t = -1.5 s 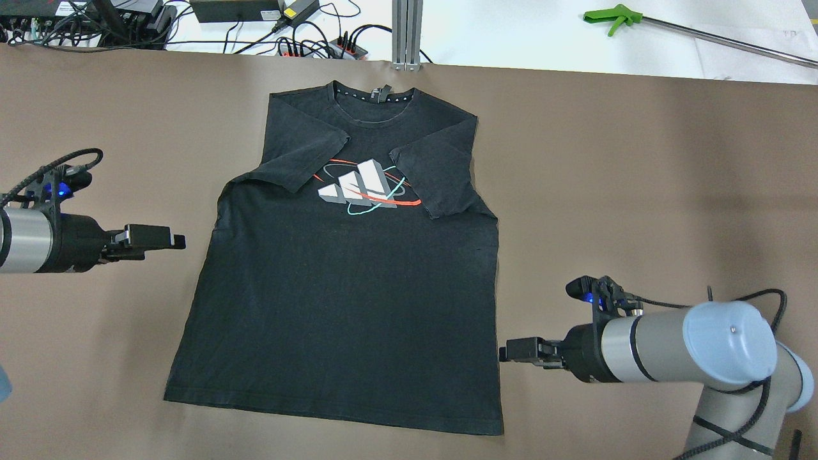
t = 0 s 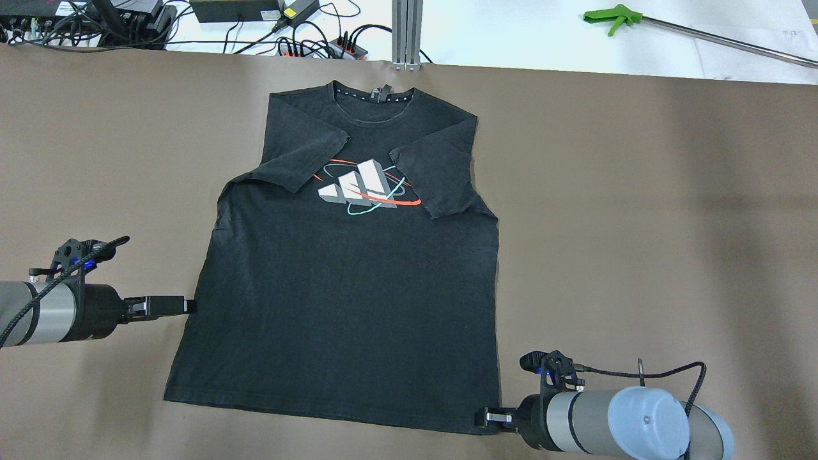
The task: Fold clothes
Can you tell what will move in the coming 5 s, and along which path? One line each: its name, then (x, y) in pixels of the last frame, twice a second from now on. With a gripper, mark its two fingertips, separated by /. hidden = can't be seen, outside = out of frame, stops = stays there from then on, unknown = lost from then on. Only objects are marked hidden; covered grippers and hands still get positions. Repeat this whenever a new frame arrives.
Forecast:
black t-shirt: (355, 271) (355, 271) (355, 271) (355, 271) (355, 271) (355, 271) (355, 271) (355, 271) (355, 271) (377, 287) (403, 337)
robot's left gripper: (159, 311)/(196, 306) (157, 315)/(193, 310) (142, 350)/(175, 349) (157, 387)/(192, 387) (154, 390)/(189, 391) (164, 390)/(194, 391) (184, 389)/(197, 389) (190, 389)/(191, 389) (188, 383)/(189, 383) (213, 389)/(214, 389) (211, 450)/(211, 450)
robot's right gripper: (476, 419)/(490, 421) (480, 418)/(481, 418) (477, 419)/(478, 419) (477, 419)/(478, 419) (477, 419)/(478, 419) (478, 414)/(479, 414) (479, 411)/(480, 411) (478, 411)/(479, 411) (486, 411)/(487, 411) (547, 422)/(548, 422) outside

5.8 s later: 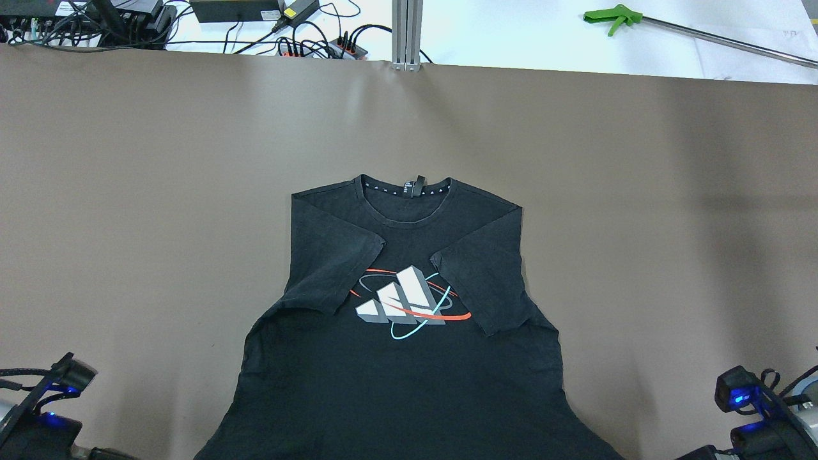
black t-shirt: (406, 364) (406, 337) (406, 310) (410, 294) (410, 282) (404, 273) (404, 270) (403, 269) (404, 267) stops
robot's left gripper: outside (201, 394)/(202, 395) (181, 336)/(181, 336) (200, 290)/(201, 290) (230, 236)/(231, 235) (233, 203)/(234, 202) (255, 186)/(255, 186) (269, 178)/(269, 178) (267, 177)/(268, 177) (264, 177)/(265, 176) (260, 178)/(261, 177)
robot's right gripper: outside (621, 399)/(621, 400) (635, 347)/(635, 348) (626, 282)/(626, 283) (596, 228)/(596, 229) (574, 189)/(575, 189) (557, 186)/(557, 187) (540, 197)/(541, 198) (549, 197)/(550, 198) (556, 186)/(556, 186) (556, 183)/(556, 183)

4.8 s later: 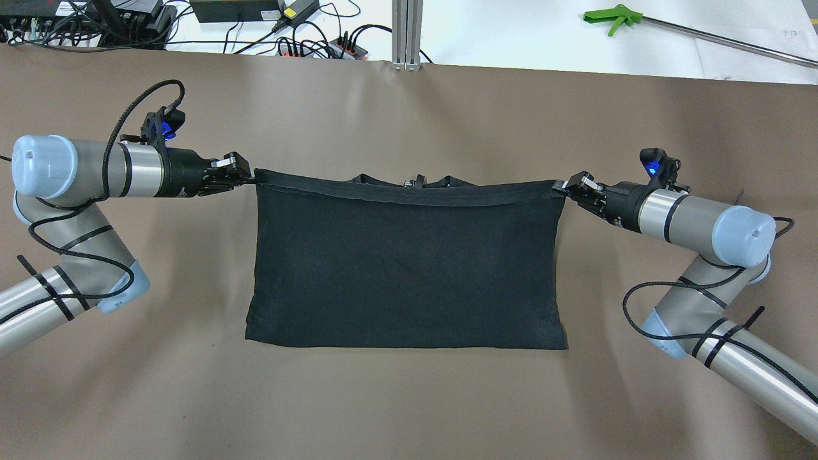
robot's left gripper: (262, 177)/(263, 177) (259, 177)/(260, 177) (262, 173)/(263, 172) (264, 165)/(267, 163) (249, 160)/(273, 145) (244, 141)/(271, 123) (247, 130)/(275, 111) stops
robot's right gripper: (555, 183)/(555, 184) (557, 181)/(557, 182) (544, 171)/(545, 172) (542, 168)/(546, 173) (552, 162)/(572, 185) (551, 223)/(578, 248) (546, 282)/(577, 305) (532, 308)/(564, 329) (533, 316)/(566, 336) (537, 321)/(558, 334) (545, 335)/(547, 336)

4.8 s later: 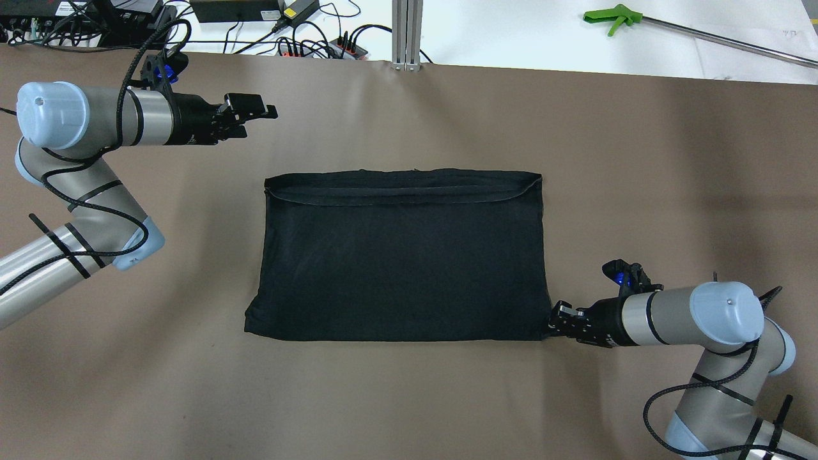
black t-shirt: (404, 257) (407, 277) (407, 299) (399, 326) stops
robot's left gripper: (248, 131)/(276, 113) (248, 131)/(276, 114) (248, 130)/(276, 112) (248, 129)/(276, 111) (249, 130)/(278, 112) (244, 144)/(274, 126) (237, 183)/(270, 166) (227, 207)/(261, 191) (230, 232)/(267, 218) (207, 249)/(243, 238) (210, 275)/(245, 267)
robot's right gripper: (545, 327)/(548, 329) (539, 352)/(541, 353) (470, 430)/(472, 430) (436, 459)/outside (451, 404)/(487, 415) (499, 313)/(534, 333) (529, 274)/(565, 294) (546, 250)/(584, 269) (549, 241)/(587, 257) stops

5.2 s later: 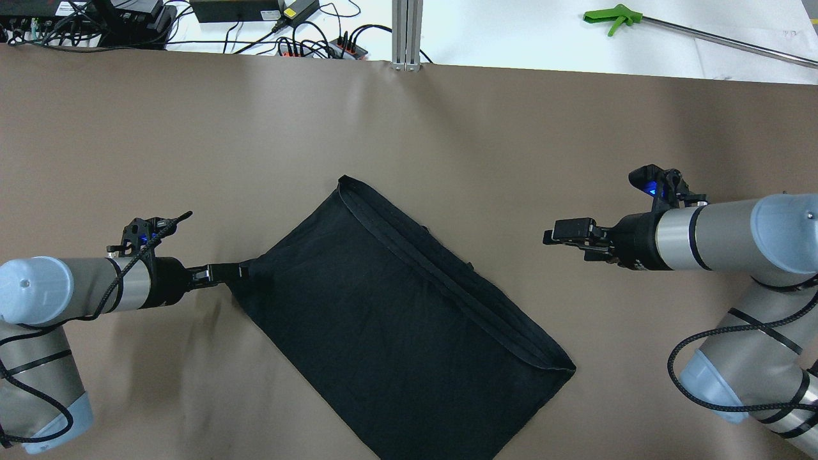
black t-shirt: (401, 331) (401, 331) (402, 331) (403, 330) (409, 325) (414, 319) (409, 281) (404, 255) stops
robot's left gripper: (214, 279)/(248, 272) (221, 280)/(255, 273) (237, 278)/(260, 274) (251, 278)/(253, 278) (269, 246)/(271, 245) (308, 193)/(310, 192) (329, 145)/(331, 145) (353, 106)/(354, 105) (336, 94)/(351, 92) (310, 74)/(351, 71) (307, 74)/(348, 70)
robot's right gripper: (546, 237)/(583, 254) (546, 237)/(583, 254) (546, 237)/(584, 253) (547, 236)/(585, 253) (546, 238)/(584, 254) (548, 239)/(586, 256) (552, 240)/(589, 257) (552, 240)/(590, 257) (549, 240)/(587, 257) (515, 259)/(555, 268) (489, 298)/(532, 291)

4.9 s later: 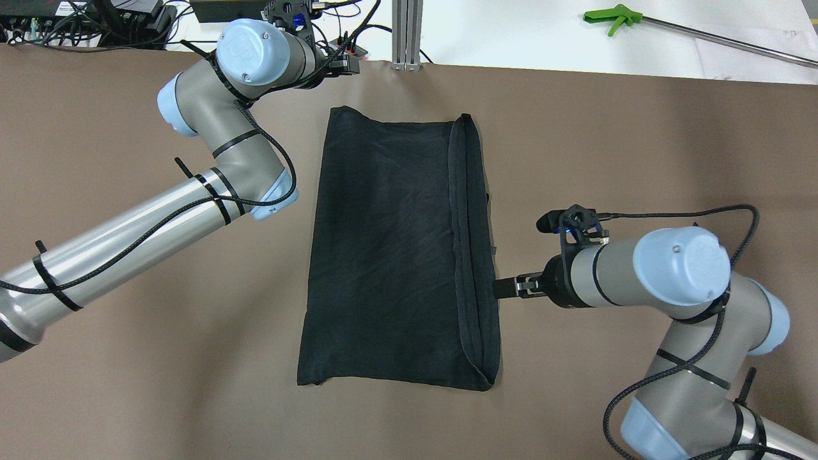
black t-shirt: (400, 253) (400, 253) (400, 253) (400, 253) (400, 253) (400, 253) (401, 252) (402, 251) (414, 257) (421, 266) (421, 266)
robot's right gripper: (496, 289)/(540, 285) (465, 331)/(508, 319) (462, 348)/(500, 335) (461, 357)/(493, 346) (461, 361)/(488, 351) (474, 354)/(475, 353) (477, 346)/(477, 346) (509, 335)/(509, 335) (523, 355)/(523, 355) (525, 361)/(532, 362) (502, 307)/(538, 314)

